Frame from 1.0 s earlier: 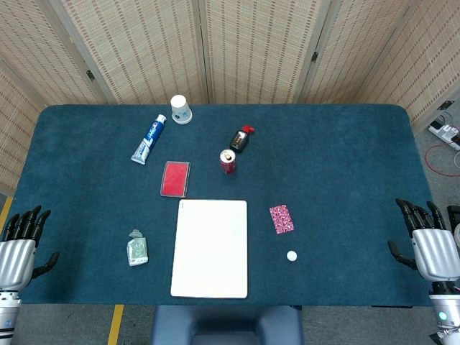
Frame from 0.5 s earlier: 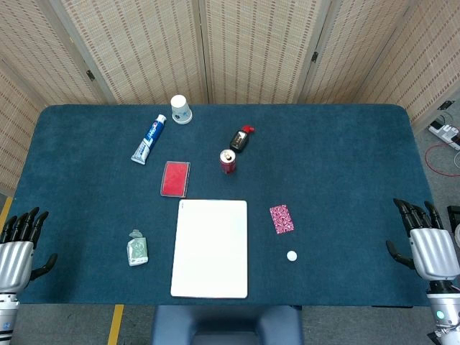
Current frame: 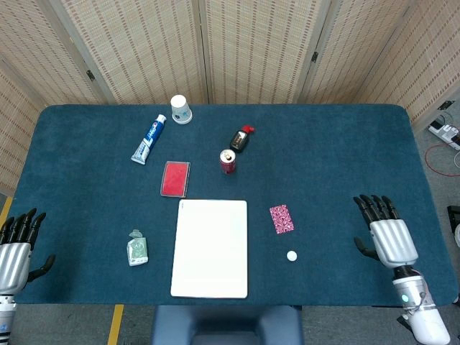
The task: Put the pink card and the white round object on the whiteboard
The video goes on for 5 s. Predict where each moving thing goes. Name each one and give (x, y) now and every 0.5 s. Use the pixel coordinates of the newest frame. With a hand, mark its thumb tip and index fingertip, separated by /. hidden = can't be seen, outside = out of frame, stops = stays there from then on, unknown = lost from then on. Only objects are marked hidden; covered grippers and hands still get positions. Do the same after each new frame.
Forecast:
pink patterned card: (282, 219) (282, 219) (282, 219) (282, 219) (282, 219) (282, 219) (281, 219) (280, 219) (261, 219) (229, 226) (220, 229)
right robot hand: (356, 239)/(354, 198) (314, 236)/(305, 198) (295, 235)/(285, 203) (289, 236)/(279, 205) (286, 235)/(276, 205) (285, 234)/(275, 204) (285, 233)/(276, 204) (283, 232)/(274, 205) (266, 232)/(255, 205) (237, 238)/(221, 210) (245, 241)/(227, 212)

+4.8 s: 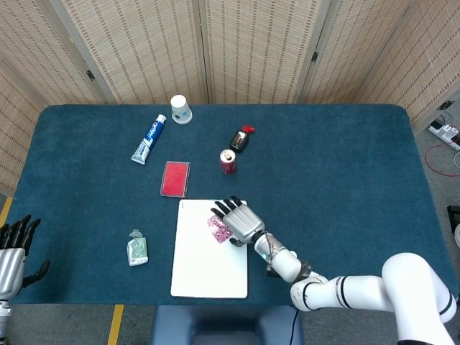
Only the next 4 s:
white round disc: (292, 256) (292, 256) (292, 256) (292, 256) (292, 256) (292, 256) (269, 243) (237, 234) (225, 229)
left robot hand: (48, 262)/(40, 219) (55, 259)/(47, 217) (58, 256)/(52, 213) (60, 257)/(54, 214) (59, 258)/(53, 215) (59, 259)/(53, 216) (59, 259)/(53, 217) (53, 261)/(46, 218) (51, 261)/(43, 218)
right robot hand: (231, 240)/(211, 209) (267, 244)/(252, 216) (298, 263)/(286, 241) (299, 265)/(287, 243) (296, 263)/(286, 243) (293, 263)/(284, 242) (270, 251)/(262, 231) (238, 241)/(228, 221) (227, 235)/(215, 216)

